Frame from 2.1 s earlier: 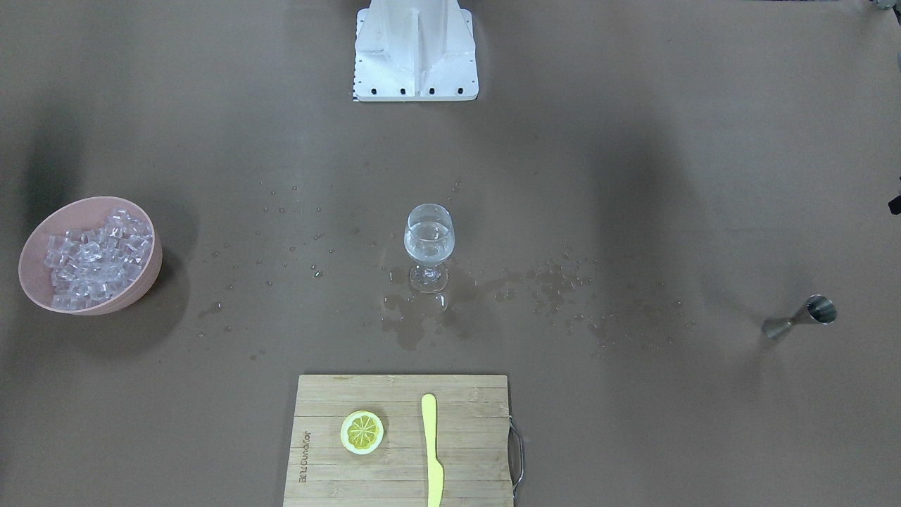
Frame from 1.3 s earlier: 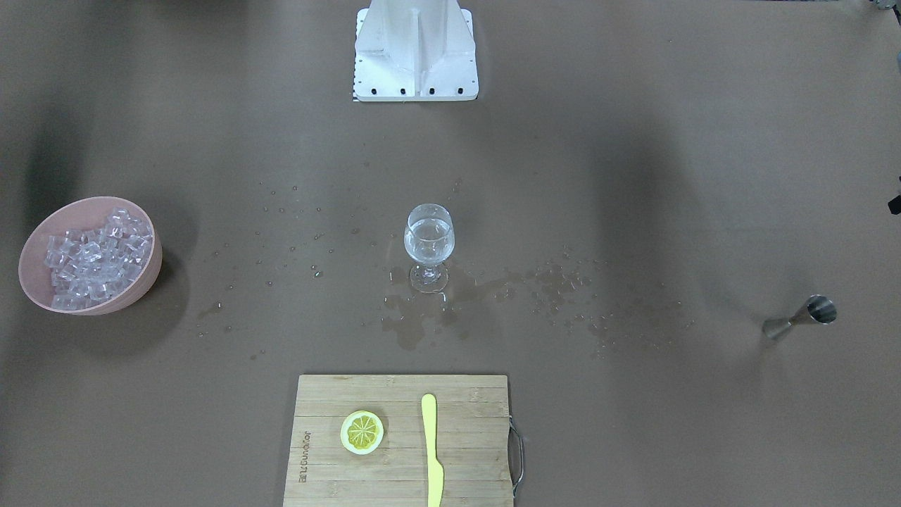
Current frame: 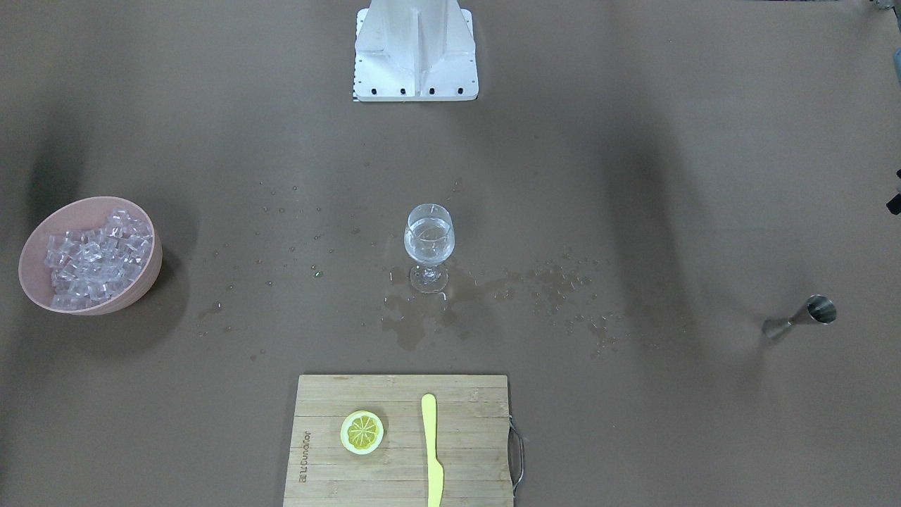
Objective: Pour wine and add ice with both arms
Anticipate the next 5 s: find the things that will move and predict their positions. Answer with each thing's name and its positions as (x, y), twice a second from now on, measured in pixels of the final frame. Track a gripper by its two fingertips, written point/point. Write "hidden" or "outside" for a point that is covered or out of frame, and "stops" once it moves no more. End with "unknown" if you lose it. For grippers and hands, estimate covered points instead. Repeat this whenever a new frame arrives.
robot's left gripper: outside/(892, 212) outside/(892, 219) outside/(889, 222) outside/(886, 239) outside/(875, 242) outside/(849, 259) (875, 293)/(818, 279) (854, 297)/(800, 284) (841, 296)/(792, 286) (845, 306)/(798, 298) (837, 316)/(785, 312)

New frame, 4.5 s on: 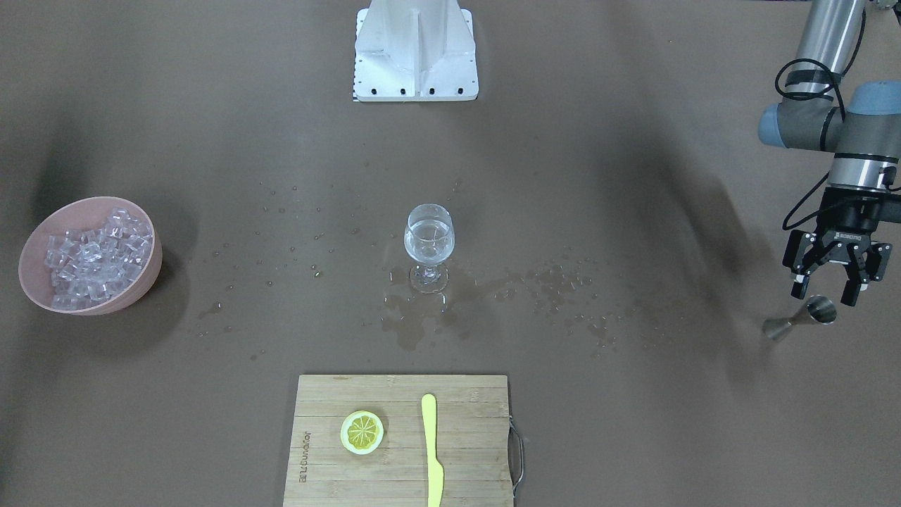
steel jigger: (801, 315) (801, 315) (801, 315) (801, 315) (801, 315) (801, 315) (801, 315) (802, 317) (803, 319) (799, 317) (783, 310)
robot's left gripper: (845, 305)/(798, 298) (837, 316)/(785, 312) (820, 324)/(768, 320) (812, 329)/(761, 325) (808, 329)/(761, 325) (807, 331)/(765, 328) (809, 333)/(767, 331) (818, 336)/(778, 335) (808, 340)/(792, 340) (804, 341)/(788, 340) (782, 338)/(765, 335)

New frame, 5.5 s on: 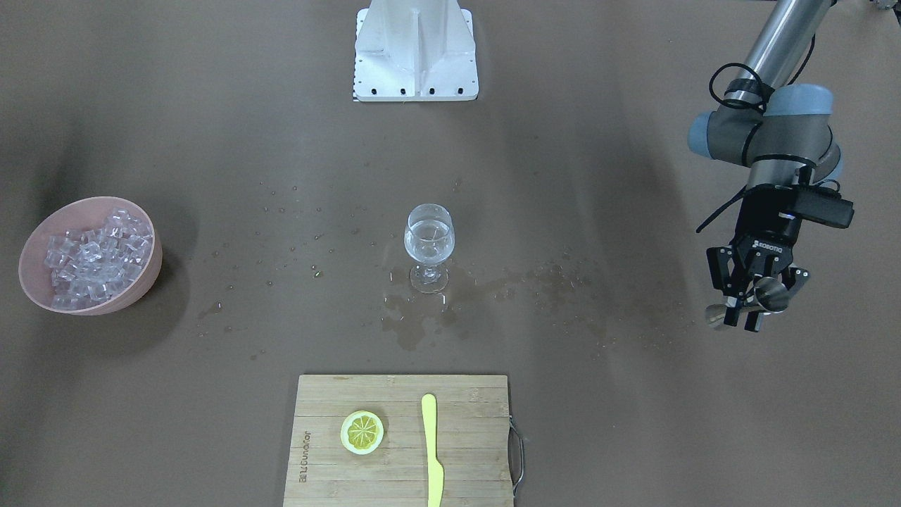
steel jigger: (750, 303) (641, 275) (572, 255) (508, 236) (481, 228) (476, 225) (471, 222) (472, 219) (473, 216) (472, 213) (465, 211)
robot's left gripper: (749, 332)/(731, 327) (636, 306)/(618, 298) (541, 270)/(524, 264) (498, 260)/(483, 256) (476, 252)/(462, 249) (466, 249)/(456, 247) (469, 246)/(460, 245) (469, 238)/(464, 237) (469, 236)/(467, 235) (468, 236)/(468, 235) (459, 234)/(461, 233)

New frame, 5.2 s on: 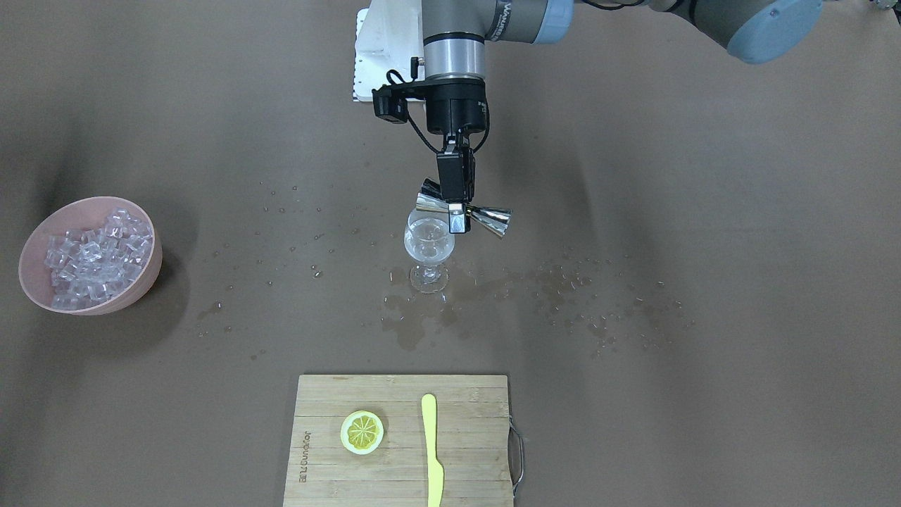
steel jigger: (462, 210) (494, 212) (555, 226) (681, 266) (799, 307) (812, 343) (816, 350) (810, 346) (803, 340) stops
robot's left gripper: (459, 234)/(463, 232) (463, 226)/(466, 225) (552, 244)/(543, 245) (683, 286)/(662, 287) (810, 337)/(787, 338) (816, 371)/(796, 372) (822, 372)/(805, 375) (813, 368)/(797, 370) (810, 360)/(795, 362) (825, 345)/(781, 348) (823, 302)/(774, 300)

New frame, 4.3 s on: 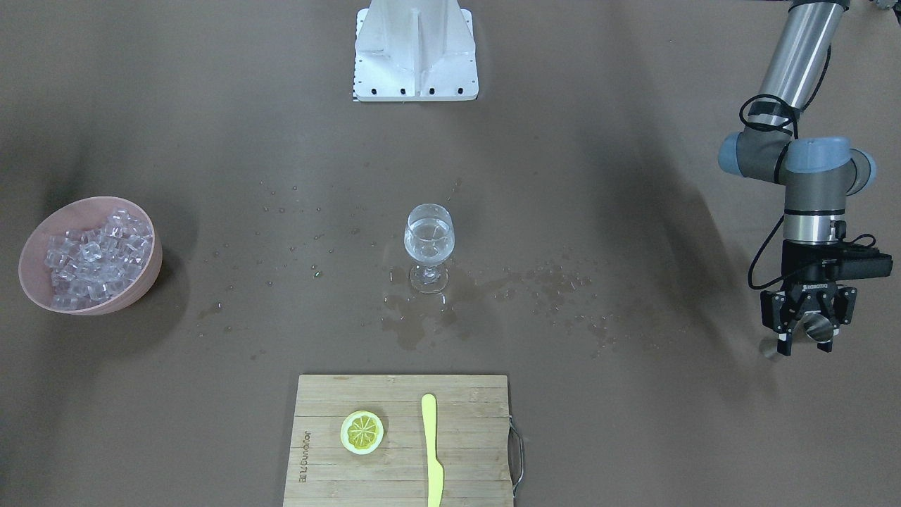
clear ice cube: (96, 255) (96, 255) (96, 255) (96, 255) (96, 255) (96, 255) (96, 255) (122, 250) (221, 233) (320, 216) (406, 202)
robot's left gripper: (821, 352)/(785, 355) (827, 317)/(777, 318) (823, 266)/(779, 260) (855, 242)/(818, 236) (843, 235)/(809, 231) (840, 229)/(801, 220) (881, 225)/(834, 215) (895, 222)/(846, 212) (894, 222)/(844, 211) (894, 224)/(845, 214) (894, 233)/(846, 224)
robot's right gripper: outside outside (25, 247)/outside (109, 241)/(49, 261) (120, 244)/(62, 261) (121, 249)/(62, 266) (119, 251)/(69, 265) (113, 253)/(98, 258) (144, 247)/(129, 252) (281, 228)/(267, 231) (432, 204)/(417, 206)

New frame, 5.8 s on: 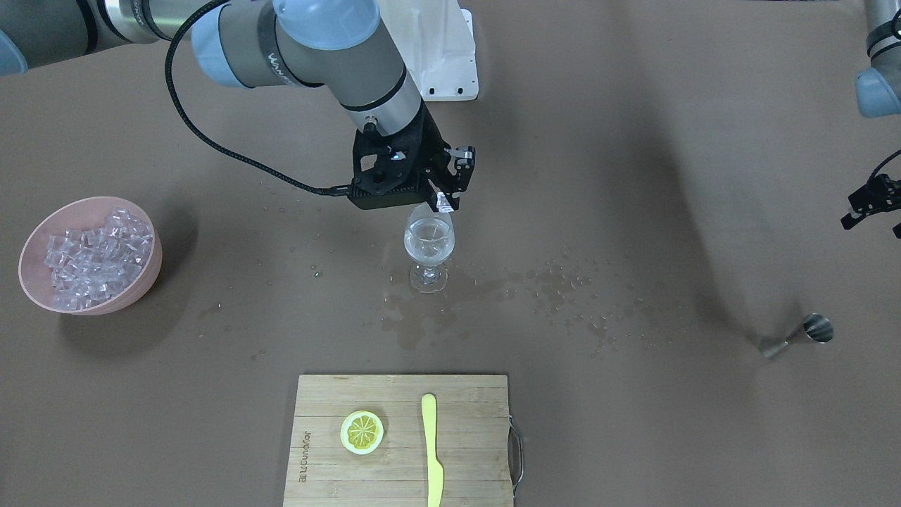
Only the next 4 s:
clear ice cube: (445, 203) (435, 214) (432, 225) (430, 236) stops
robot's right gripper: (457, 207)/(441, 209) (448, 218)/(431, 219) (443, 221)/(393, 226) (293, 245)/(236, 255) (116, 267)/(57, 281) outside outside stops

